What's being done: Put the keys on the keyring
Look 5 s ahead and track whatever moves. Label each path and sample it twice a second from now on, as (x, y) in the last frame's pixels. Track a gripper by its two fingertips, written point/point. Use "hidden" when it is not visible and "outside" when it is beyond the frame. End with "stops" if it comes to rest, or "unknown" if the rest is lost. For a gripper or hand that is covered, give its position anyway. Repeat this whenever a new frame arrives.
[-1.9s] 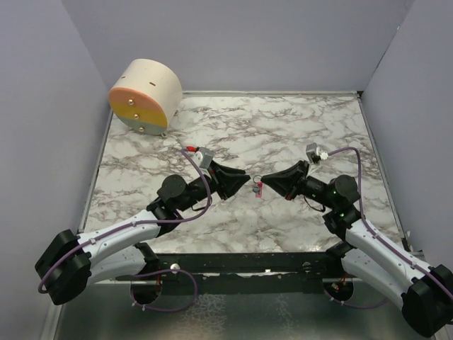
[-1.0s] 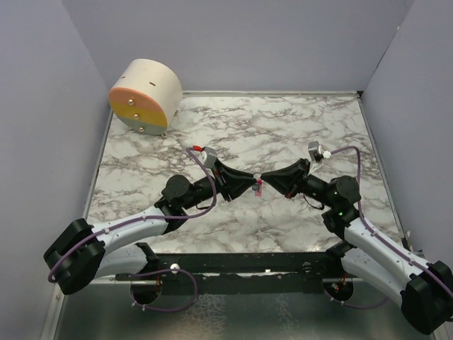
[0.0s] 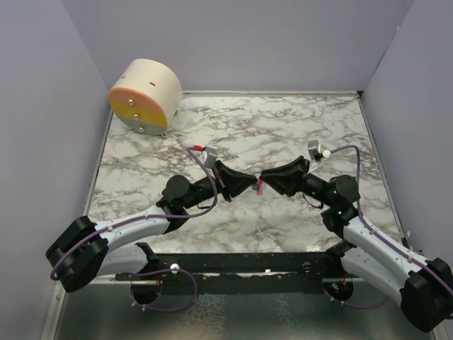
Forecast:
metal keyring: (257, 177) (253, 173) (256, 170) (258, 168) (260, 167) (262, 168) (262, 169) (263, 170) (265, 171) stops
pink key tag: (260, 187) (255, 186) (254, 183) (255, 181) (256, 182) (257, 183) (257, 183) (262, 178) (266, 174) (269, 173) (272, 169)
blue-headed key: (256, 186) (251, 185) (253, 181) (255, 178) (257, 178) (259, 180) (260, 180) (262, 179) (266, 180) (270, 181) (271, 181)
robot's left gripper: (257, 178)/(257, 178) (252, 175)/(253, 175) (256, 170)/(256, 170) (257, 169)/(257, 169) (260, 168)/(260, 169) (261, 170)/(261, 170) (261, 171)/(261, 171) (262, 172)/(262, 172) (265, 174)/(265, 174) (267, 177)/(268, 177) (267, 177)/(267, 177)
robot's right gripper: (261, 175)/(262, 171) (269, 165)/(276, 156) (268, 168)/(274, 162) (265, 172)/(270, 168) (262, 175)/(266, 171) (261, 175)/(264, 172) (263, 173)/(264, 173) (266, 173)/(267, 172) (270, 171)/(271, 171) (274, 171)/(274, 171) (275, 171)/(281, 168)

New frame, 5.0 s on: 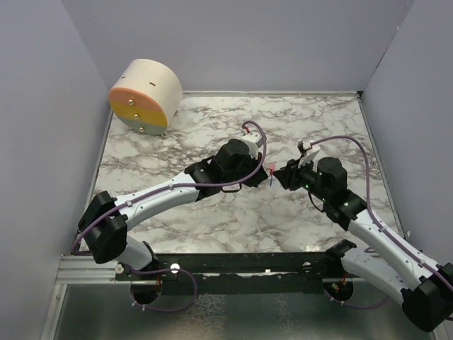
metal keyring: (268, 171) (262, 175) (264, 176) (263, 181) (263, 183) (263, 183) (264, 179) (263, 176) (258, 169) (255, 164) (255, 159)
pink key tag: (272, 169) (264, 179) (268, 179) (268, 187) (270, 192) (270, 192) (271, 191) (270, 188) (261, 181) (257, 177) (256, 173)
blue-headed key: (271, 181) (261, 181) (262, 184) (262, 190) (264, 193) (264, 192) (264, 188) (263, 186) (256, 180) (253, 175) (253, 171)
robot's left gripper: (267, 177)/(267, 177) (259, 179)/(259, 179) (261, 178)/(262, 178) (260, 186)/(260, 187) (261, 186)/(261, 186) (261, 187)/(261, 187) (261, 177)/(263, 182) (238, 167)/(243, 173) (243, 157)/(248, 162) (248, 156)/(252, 161) (250, 156)/(254, 160)
robot's right gripper: (275, 171)/(281, 168) (278, 170)/(285, 166) (268, 180)/(272, 174) (266, 180)/(270, 175) (264, 183)/(267, 178) (264, 182)/(265, 181) (266, 178)/(266, 178) (266, 176)/(267, 175) (261, 169)/(261, 168) (259, 163)/(259, 163) (258, 159)/(258, 158)

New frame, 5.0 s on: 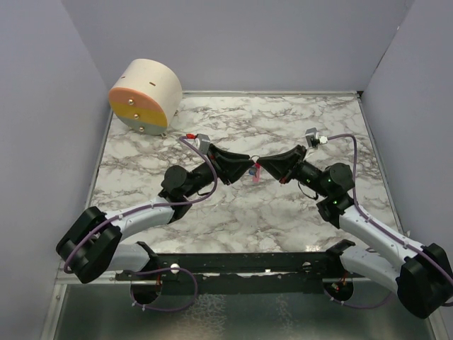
robot's left gripper: (250, 156)/(254, 160) (253, 156)/(255, 160) (254, 158)/(254, 158) (253, 161)/(253, 161) (257, 160)/(257, 160) (257, 165)/(257, 165) stops
robot's right gripper: (258, 159)/(258, 158) (257, 158)/(258, 157) (257, 156)/(258, 156) (266, 155)/(269, 151) (267, 163)/(271, 160) (266, 169)/(269, 167) (261, 171)/(264, 170) (261, 169)/(263, 169) stops

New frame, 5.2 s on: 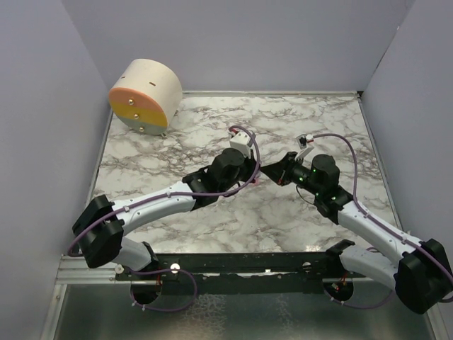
metal keyring: (258, 166) (263, 165) (268, 164) (273, 165) (276, 166) (275, 168) (269, 170) (264, 172) (264, 175) stops
pink key tag: (256, 179) (261, 175) (269, 169) (273, 171) (276, 173) (273, 178) (267, 179) (263, 179) (264, 184) (263, 187) (263, 187)
blue-headed key: (258, 176) (262, 174) (268, 172) (271, 174) (275, 176) (274, 177) (267, 179) (261, 181) (262, 184) (260, 188) (260, 188)
robot's left gripper: (259, 165)/(259, 165) (262, 164)/(262, 164) (269, 164)/(269, 164) (273, 166)/(274, 166) (276, 168)/(276, 168) (276, 169)/(276, 169) (269, 172)/(270, 172) (263, 173)/(263, 173) (264, 175)/(265, 175) (262, 179)/(263, 179) (262, 180)/(262, 180)
robot's right gripper: (261, 168)/(261, 168) (266, 167)/(267, 167) (273, 164)/(274, 163) (277, 165)/(278, 164) (280, 167)/(281, 166) (279, 166)/(284, 163) (278, 163)/(284, 160) (271, 173)/(275, 170) (267, 176)/(271, 173) stops

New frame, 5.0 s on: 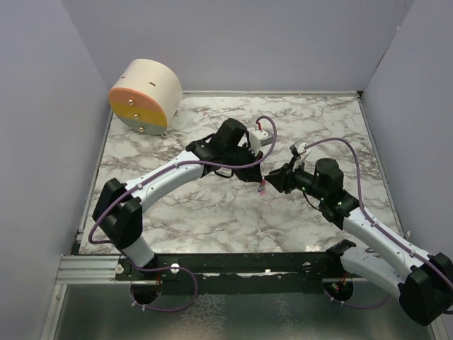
metal keyring: (263, 177) (265, 177) (265, 176) (265, 173) (263, 169) (257, 163) (254, 159) stops
pink key tag: (263, 187) (269, 188) (267, 187) (266, 183) (266, 180) (259, 177) (256, 172) stops
blue-headed key: (260, 188) (264, 187) (263, 186) (262, 183) (261, 179) (255, 175) (252, 171) (252, 168) stops
robot's left gripper: (262, 180)/(262, 180) (265, 179)/(265, 179) (265, 178)/(266, 178) (262, 171)/(265, 174) (243, 161)/(247, 165) (246, 154)/(251, 158) (246, 150)/(253, 156) (251, 153)/(256, 158) stops
robot's right gripper: (265, 176)/(269, 173) (265, 176)/(268, 173) (266, 175)/(267, 174) (266, 171)/(266, 171) (266, 169)/(267, 168) (260, 164)/(260, 163) (257, 155)/(257, 155) stops

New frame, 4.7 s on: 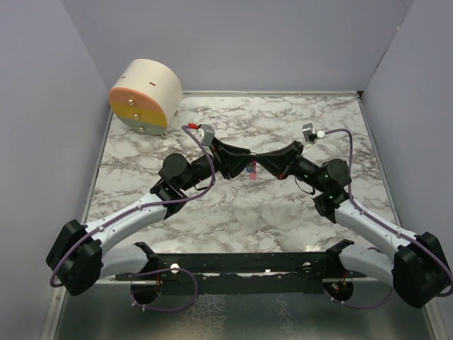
metal keyring: (253, 156) (253, 156) (253, 156) (253, 157) (252, 157) (250, 158) (256, 160) (258, 162) (259, 163) (261, 164) (265, 165)
pink key tag: (253, 171) (253, 171) (253, 171) (253, 171) (250, 171) (246, 172) (252, 176) (253, 176) (255, 177) (258, 177) (262, 175)
blue-headed key: (249, 169) (249, 169) (250, 169) (250, 169) (249, 169) (246, 169) (253, 171) (255, 173) (256, 174) (259, 174) (262, 173)
robot's left gripper: (251, 151)/(255, 156) (252, 152)/(254, 155) (253, 153)/(255, 155) (254, 156)/(254, 156) (252, 157)/(252, 157) (249, 155)/(249, 155) (256, 159)/(257, 159) (259, 160)/(259, 160) (261, 161)/(261, 162) (261, 162)/(262, 162) (267, 160)/(267, 160)
robot's right gripper: (255, 156)/(255, 155) (256, 156)/(256, 155) (255, 156)/(256, 156) (255, 156)/(256, 156) (258, 156)/(260, 153) (270, 151)/(275, 148) (264, 160)/(269, 157) (260, 166)/(265, 162) (259, 169)/(263, 166) (260, 168)/(261, 168) (266, 166)/(267, 165)

